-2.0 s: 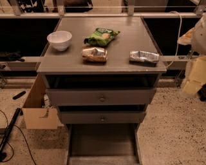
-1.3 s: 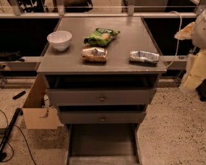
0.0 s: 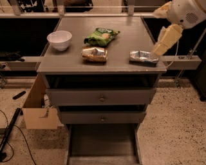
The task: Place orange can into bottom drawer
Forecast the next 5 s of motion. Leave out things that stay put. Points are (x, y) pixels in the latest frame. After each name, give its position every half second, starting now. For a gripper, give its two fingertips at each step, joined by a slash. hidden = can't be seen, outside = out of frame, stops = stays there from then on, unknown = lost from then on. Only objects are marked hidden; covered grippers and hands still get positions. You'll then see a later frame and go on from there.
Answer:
robot gripper: (153, 58)/(154, 14) (130, 46)/(135, 6) (118, 44)/(126, 7) (111, 46)/(121, 12) (107, 48)/(117, 16) (103, 52)/(113, 21) (99, 58)/(108, 28) (96, 64)/(103, 35) (95, 68)/(101, 41) (94, 65)/(99, 46) (94, 63)/(99, 48)

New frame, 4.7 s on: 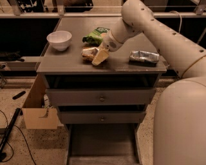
orange can: (94, 54) (94, 53) (94, 53) (95, 53) (102, 50) (111, 48) (113, 60) (112, 72) (110, 73) (107, 87) (103, 107)
robot gripper: (94, 64)/(99, 48) (94, 62)/(99, 48) (94, 62)/(98, 48) (95, 62)/(100, 48) (102, 60)/(107, 45) (112, 58)/(118, 43) (113, 71)/(121, 55) (112, 83)/(120, 67) (110, 84)/(118, 69) (105, 99)/(114, 84) (101, 119)/(110, 103)

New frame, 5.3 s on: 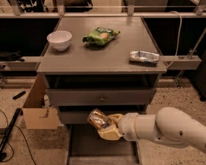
orange can: (101, 121) (108, 127) (108, 131) (106, 134) (103, 137) (103, 139) (105, 138) (107, 139) (109, 140) (110, 141) (110, 142)
robot gripper: (99, 133)/(107, 118) (107, 138)/(113, 123) (108, 141)/(114, 127) (106, 144)/(111, 130) (103, 146)/(108, 134) (103, 147)/(108, 135) (105, 146)/(109, 134) (107, 146)/(111, 136) (108, 147)/(113, 137) (110, 148)/(114, 138) (110, 149)/(114, 140)

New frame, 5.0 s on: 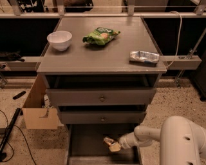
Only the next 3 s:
orange can: (110, 142) (108, 144) (106, 146) (107, 144) (106, 147) (106, 153) (105, 158)
robot gripper: (110, 149)/(114, 140) (108, 151)/(112, 142) (106, 152)/(110, 143) (106, 150)/(111, 142) (106, 150)/(111, 140) (106, 152)/(110, 139) (105, 154)/(110, 138)

